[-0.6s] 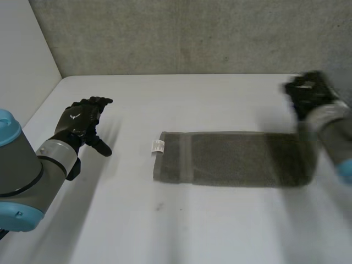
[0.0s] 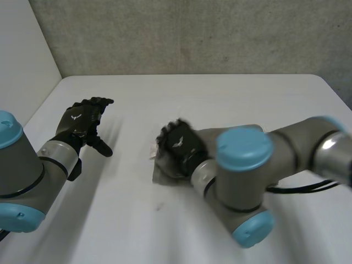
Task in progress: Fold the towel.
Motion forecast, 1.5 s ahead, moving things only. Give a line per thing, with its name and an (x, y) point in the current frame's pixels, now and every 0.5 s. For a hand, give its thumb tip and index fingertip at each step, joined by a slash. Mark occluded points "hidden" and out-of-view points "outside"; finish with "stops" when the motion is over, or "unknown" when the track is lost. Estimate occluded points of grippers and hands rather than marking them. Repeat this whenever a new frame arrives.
gray towel: (212, 156) (212, 156) (200, 157) (193, 157)
left robot hand: (109, 153)/(113, 101) (111, 156)/(114, 104) (113, 151)/(117, 98) (136, 139)/(141, 86)
right robot hand: (168, 154)/(158, 142) (269, 176)/(259, 160) (227, 135)/(215, 117) (213, 147)/(199, 106)

